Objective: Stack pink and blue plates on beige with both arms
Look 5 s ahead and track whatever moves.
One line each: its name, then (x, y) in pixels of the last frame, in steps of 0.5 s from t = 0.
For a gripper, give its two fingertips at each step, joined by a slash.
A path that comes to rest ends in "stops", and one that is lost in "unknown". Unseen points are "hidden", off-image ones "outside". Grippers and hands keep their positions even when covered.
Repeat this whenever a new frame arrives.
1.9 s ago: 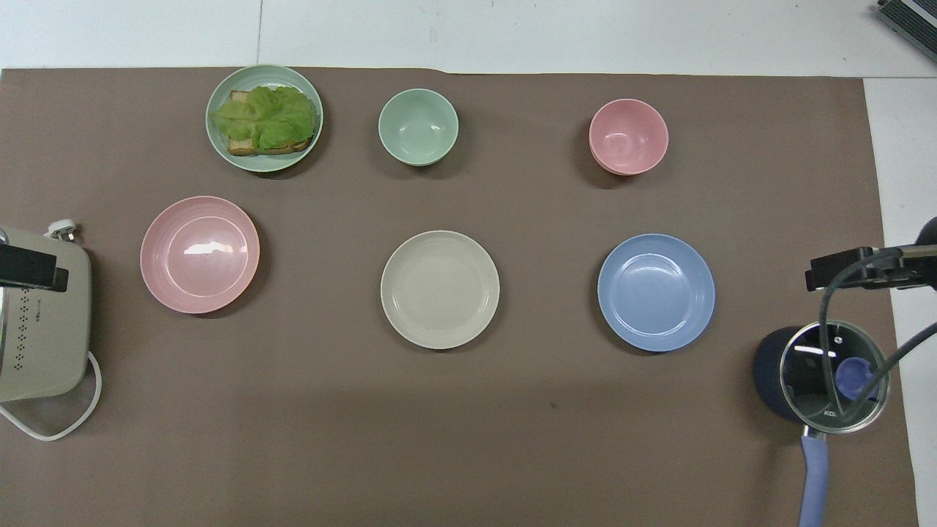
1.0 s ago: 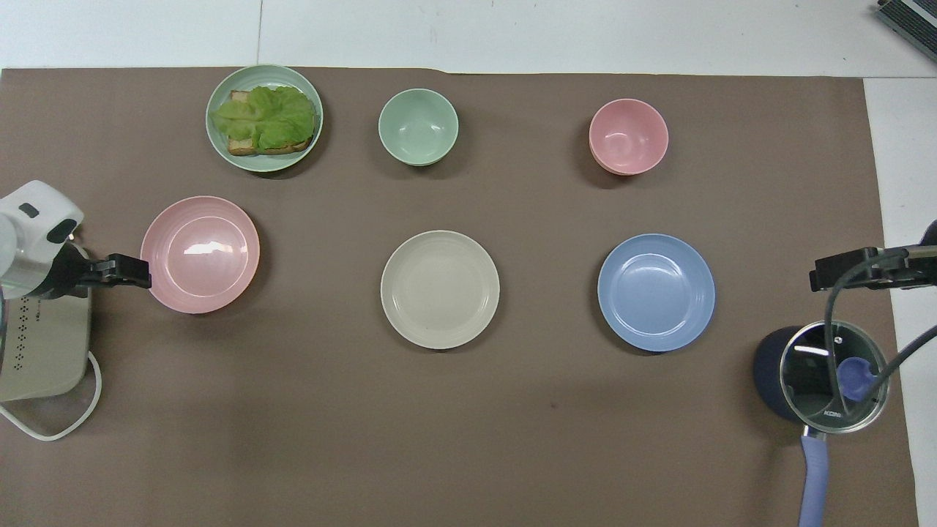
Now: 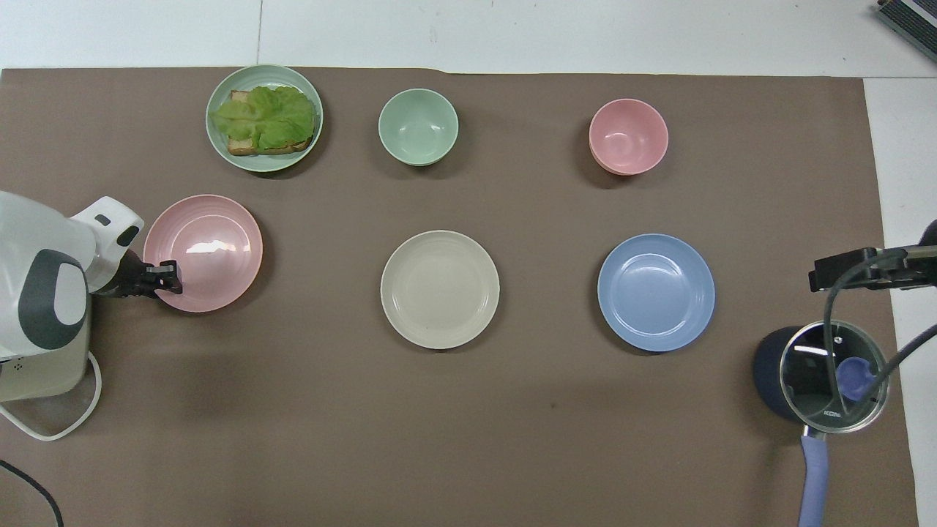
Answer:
pink plate: (204, 253) (211, 255) (218, 255) (326, 259) (423, 268) (436, 274) (439, 281) stops
robot's left gripper: (176, 286)/(151, 291) (157, 279)/(150, 280) (150, 269)/(147, 270) (258, 269)/(254, 269) (361, 282)/(358, 283) (382, 292)/(379, 292) (396, 287)/(374, 294) (367, 274)/(317, 289) (218, 227)/(155, 247) (132, 218)/(51, 228) (74, 242)/outside
robot's right gripper: (901, 280)/(817, 282) (900, 280)/(817, 282) (900, 280)/(817, 282) (900, 280)/(817, 282) (900, 280)/(817, 282) (900, 280)/(817, 282) (900, 280)/(817, 282) (900, 281)/(816, 283) (891, 259)/(809, 262) (815, 249)/(747, 257) (748, 261)/(694, 274)

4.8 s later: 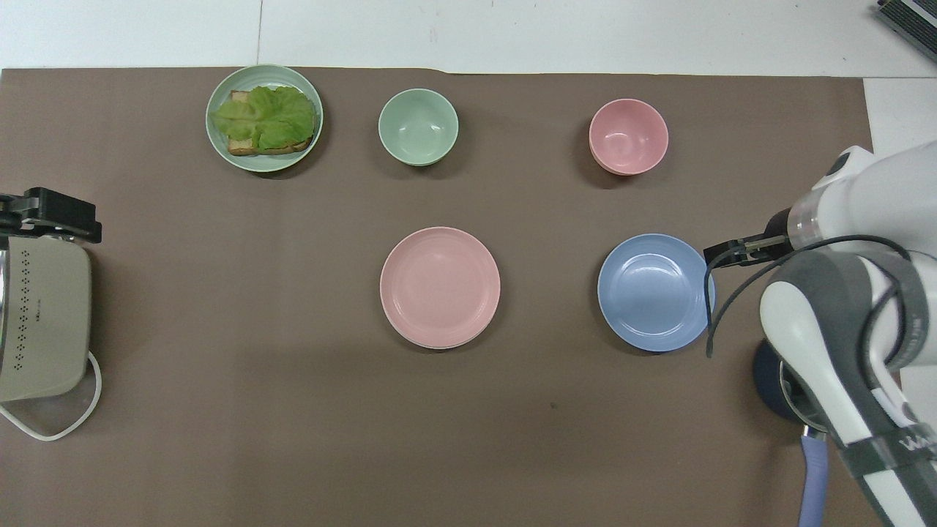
blue plate: (656, 291) (656, 291) (656, 291) (655, 291) (656, 286) (661, 284) (630, 284) (543, 294) (457, 298) (442, 293) (439, 294)
robot's left gripper: (87, 233)/outside (71, 247)/outside stops
robot's right gripper: (769, 252)/(709, 262) (748, 270)/(697, 281) (724, 278)/(678, 286) (705, 280)/(693, 283) (707, 275)/(702, 276) (723, 270)/(719, 270) (696, 270)/(692, 271) (603, 283)/(599, 283) (512, 298)/(509, 298) (498, 285)/(494, 285) (496, 284)/(493, 285)

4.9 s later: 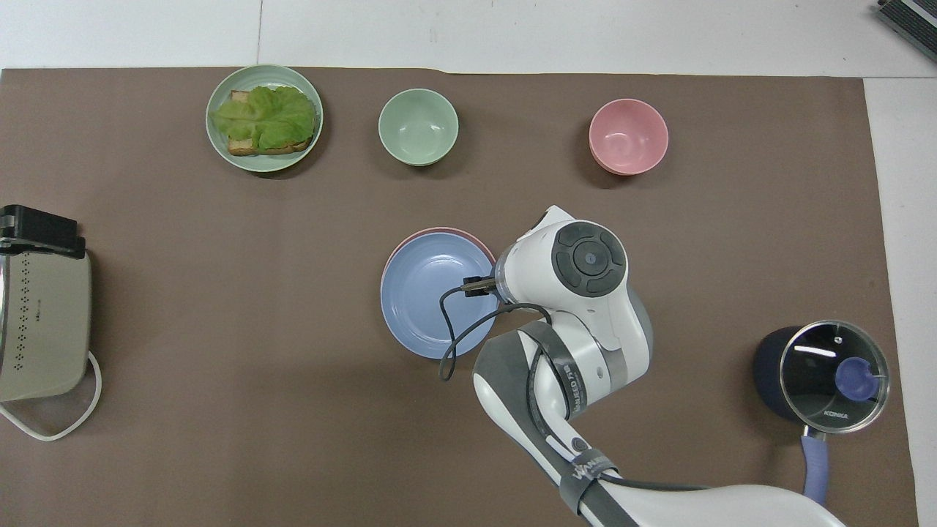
robot's right gripper: (496, 285)/(492, 286) (512, 282)/(483, 287) (580, 236)/(526, 239) (684, 219)/(622, 217) (741, 224)/(673, 220) (799, 231)/(726, 229) (865, 259)/(785, 254) (918, 274)/(838, 272) (923, 268)/(842, 269) (934, 258)/(847, 263) (935, 269)/(848, 274)

